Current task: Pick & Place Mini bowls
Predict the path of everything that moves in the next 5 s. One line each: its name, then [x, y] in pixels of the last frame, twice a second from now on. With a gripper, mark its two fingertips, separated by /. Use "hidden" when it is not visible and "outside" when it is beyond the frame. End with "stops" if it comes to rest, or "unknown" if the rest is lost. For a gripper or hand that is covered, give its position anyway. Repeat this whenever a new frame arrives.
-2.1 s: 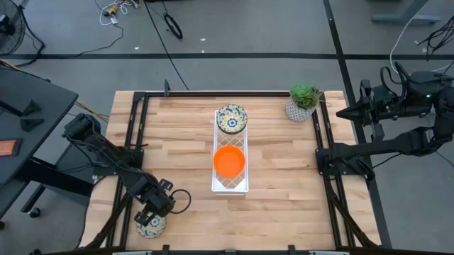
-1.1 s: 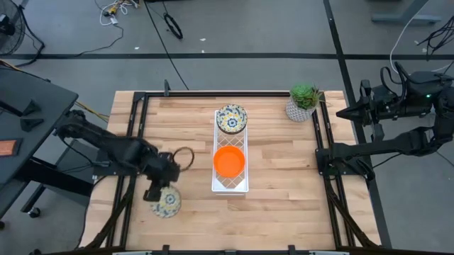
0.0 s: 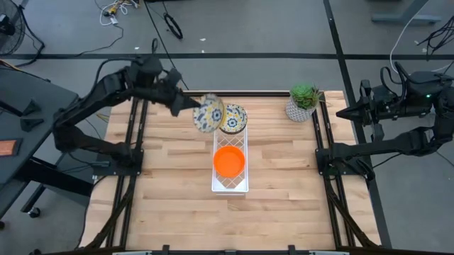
blue and yellow patterned bowl: [209, 113] [223, 100] [227, 104] [230, 110] [233, 115] stops
robot's left gripper: [200, 105]/[200, 105] [212, 95]/[212, 95] [218, 92]/[218, 92] [220, 103]/[221, 103] [221, 109]/[221, 109] [221, 111]/[221, 111] [223, 112]/[223, 112] [222, 111]/[224, 112] [221, 111]/[225, 114] [219, 109]/[223, 112] [215, 111]/[218, 115]

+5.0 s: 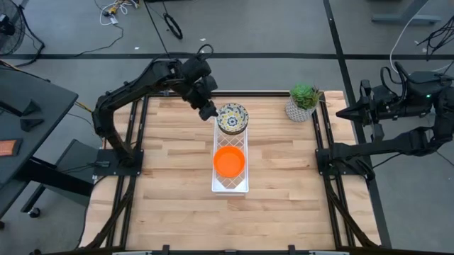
robot's left gripper: [215, 112]/[217, 116] [209, 121]/[209, 121] [222, 136]/[222, 136] [221, 156]/[221, 156] [211, 163]/[211, 163] [197, 155]/[197, 155] [189, 152]/[189, 152] [185, 151]/[185, 151] [182, 153]/[182, 153] [180, 154]/[180, 154] [178, 156]/[178, 156]

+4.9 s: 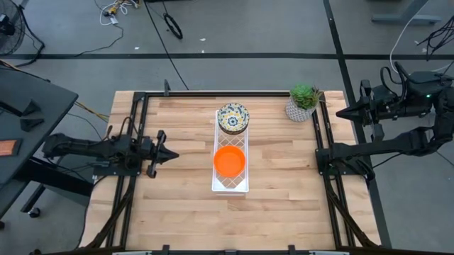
robot's right gripper: [335, 115]/[335, 115] [335, 115]/[335, 115] [335, 115]/[335, 115] [335, 115]/[335, 115] [335, 115]/[335, 115] [335, 115]/[335, 115] [335, 115]/[335, 115] [335, 115]/[335, 115] [335, 115]/[335, 115] [339, 103]/[338, 103] [339, 96]/[339, 95]

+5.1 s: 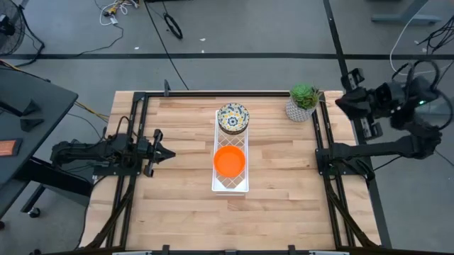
robot's right gripper: [338, 101]/[338, 100] [348, 111]/[348, 110] [356, 122]/[356, 121] [341, 109]/[341, 108] [343, 116]/[343, 116] [345, 122]/[344, 121] [333, 125]/[332, 125] [322, 129]/[322, 128] [298, 137]/[298, 136] [287, 140]/[287, 140] [284, 144]/[284, 143]

